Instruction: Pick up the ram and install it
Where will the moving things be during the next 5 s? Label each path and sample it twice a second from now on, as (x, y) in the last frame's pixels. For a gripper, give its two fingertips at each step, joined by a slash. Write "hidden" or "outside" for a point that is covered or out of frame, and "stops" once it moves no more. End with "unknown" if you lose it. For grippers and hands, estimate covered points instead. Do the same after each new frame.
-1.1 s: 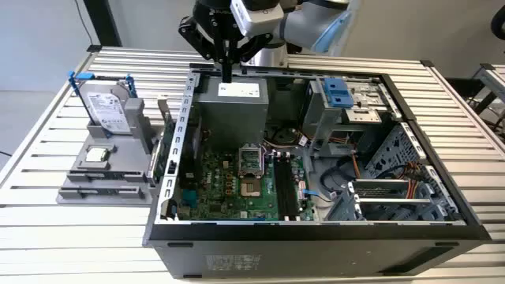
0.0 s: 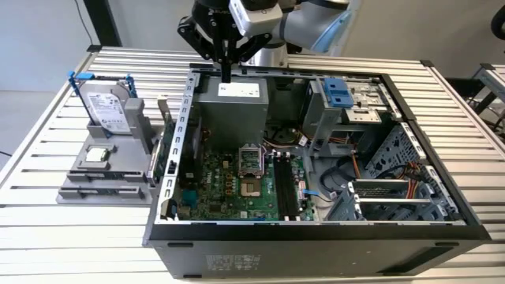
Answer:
gripper: (228, 79)/(228, 79) (225, 79)/(225, 79) (220, 79)/(220, 79) (213, 79)/(213, 79) (205, 79)/(205, 79) (196, 78)/(196, 78) (187, 77)/(187, 77) (178, 77)/(178, 77) (166, 76)/(166, 76) (153, 76)/(153, 76) (138, 75)/(138, 75)

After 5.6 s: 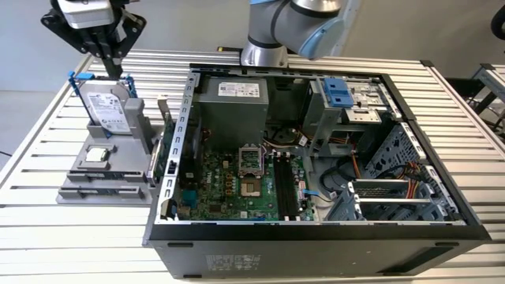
gripper: (120, 74)/(120, 74) (105, 74)/(105, 74) (94, 73)/(94, 73) (88, 72)/(88, 72) (85, 74)/(85, 74) (78, 84)/(78, 84) (71, 94)/(71, 94) (67, 101)/(67, 101) stops

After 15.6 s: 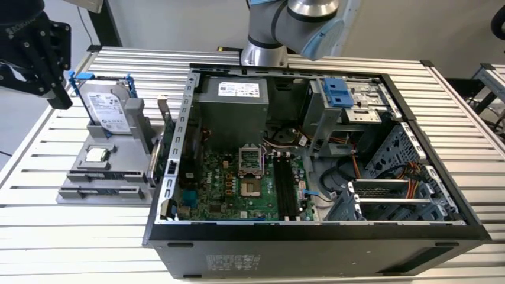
gripper: (63, 105)/(63, 105) (63, 105)/(63, 105) (63, 105)/(63, 105) (72, 79)/(42, 120) (72, 79)/(42, 120) (72, 79)/(43, 120) (72, 79)/(43, 121) (74, 84)/(48, 126) (75, 89)/(51, 131) (75, 94)/(53, 136) (77, 99)/(56, 141)

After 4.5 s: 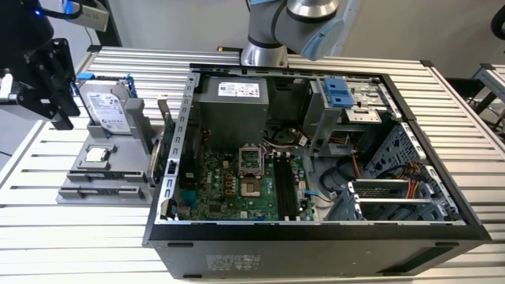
gripper: (75, 94)/(53, 136) (77, 99)/(56, 141) (78, 104)/(59, 146) (76, 110)/(56, 152) (77, 115)/(57, 157) (77, 120)/(57, 162) (78, 124)/(58, 166) (80, 130)/(60, 173) (83, 134)/(63, 178) (86, 138)/(68, 181) (89, 141)/(71, 184)

